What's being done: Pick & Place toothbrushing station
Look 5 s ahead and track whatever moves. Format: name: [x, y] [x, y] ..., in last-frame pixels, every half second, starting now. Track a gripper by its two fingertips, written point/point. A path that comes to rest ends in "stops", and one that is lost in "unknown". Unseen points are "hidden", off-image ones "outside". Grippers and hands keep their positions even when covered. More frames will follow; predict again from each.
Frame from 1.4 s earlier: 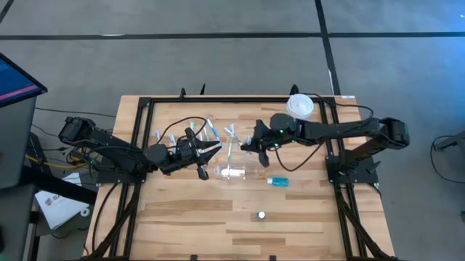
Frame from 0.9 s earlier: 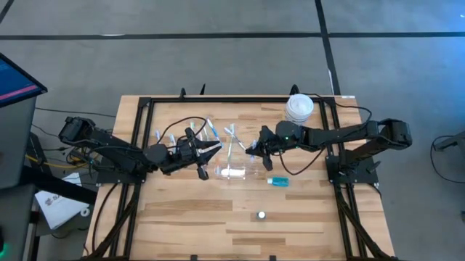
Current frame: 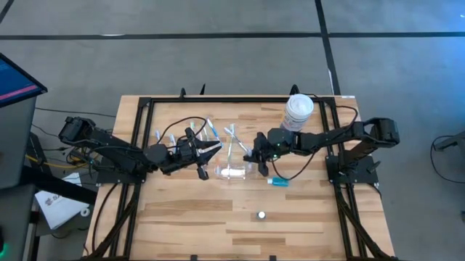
blue and white toothbrush: [249, 161] [250, 161] [251, 162] [252, 161] [256, 161] stops
robot's right gripper: [244, 160]/[244, 158] [244, 162]/[244, 160] [246, 160]/[246, 157] [249, 159]/[248, 152] [255, 156]/[255, 148] [263, 151]/[263, 143] [271, 159]/[271, 151] [269, 151]/[269, 143] [276, 167]/[275, 158] [276, 173]/[276, 164] [275, 182]/[274, 173]

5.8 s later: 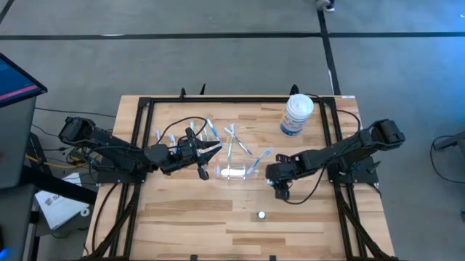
small teal mouthwash bottle: [278, 181] [278, 181] hidden hidden hidden hidden hidden hidden hidden [245, 170] [244, 168]
robot's right gripper: [272, 186]/[272, 177] [271, 184]/[271, 176] [270, 184]/[271, 176] [270, 185]/[271, 176] [269, 187]/[269, 178] [269, 185]/[269, 180] [267, 188]/[267, 184] [255, 191]/[255, 187] [245, 189]/[244, 185] [238, 175]/[238, 170] [235, 170]/[234, 165]

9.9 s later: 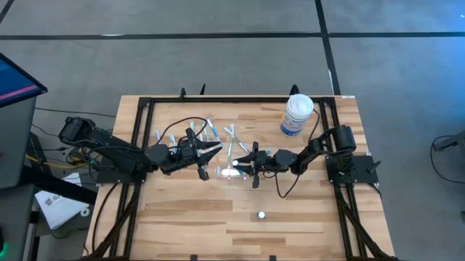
robot's left gripper: [221, 143]/[222, 147] [221, 143]/[222, 147] [221, 143]/[222, 147] [221, 143]/[222, 147] [221, 143]/[222, 147] [221, 143]/[222, 147] [221, 143]/[222, 147] [221, 143]/[222, 147] [221, 143]/[222, 147] [220, 142]/[222, 146] [213, 134]/[215, 137]
robot's right gripper: [233, 165]/[233, 161] [232, 165]/[233, 161] [231, 164]/[231, 160] [230, 164]/[230, 160] [230, 165]/[231, 161] [230, 167]/[230, 162] [230, 167]/[230, 162] [230, 170]/[230, 165] [233, 176]/[233, 170] [239, 169]/[238, 163] [243, 165]/[242, 159]

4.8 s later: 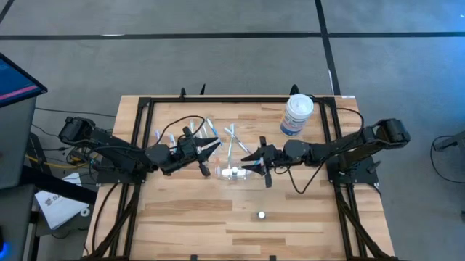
green and white toothbrush: [196, 141] [196, 141] [196, 141] [196, 141] [196, 141] [196, 141] [196, 141] [197, 140] [200, 139] [202, 137] [203, 131]
robot's left gripper: [218, 138]/[220, 142] [201, 129]/[203, 131] [197, 124]/[200, 126] [199, 134]/[201, 135] [197, 143]/[199, 144] [193, 145]/[198, 146] [192, 150]/[197, 151] [195, 149]/[199, 150] [195, 150]/[200, 151] [198, 151]/[199, 151] [199, 148]/[199, 148]

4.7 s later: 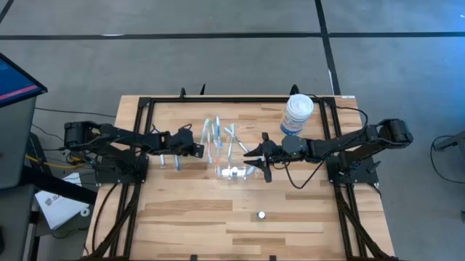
green and white toothbrush: [203, 136] [203, 128] [202, 120] [208, 126] [215, 135] [223, 142] [235, 146] [242, 151] [242, 153] [242, 154] [245, 157]
robot's left gripper: [199, 149]/[199, 149] [200, 144]/[200, 144] [200, 137]/[200, 137] [205, 143]/[205, 143] [211, 150]/[211, 150] [218, 156]/[218, 156] [228, 161]/[228, 161] [233, 163]/[233, 163] [233, 163]/[233, 163] [233, 160]/[233, 160] [230, 156]/[230, 157]
robot's right gripper: [244, 162]/[244, 156] [244, 162]/[244, 157] [244, 162]/[244, 156] [243, 161]/[243, 155] [242, 157]/[242, 152] [243, 152]/[242, 147] [239, 149]/[239, 143] [239, 148]/[239, 142] [240, 148]/[240, 146] [240, 149]/[240, 149] [243, 151]/[243, 151]

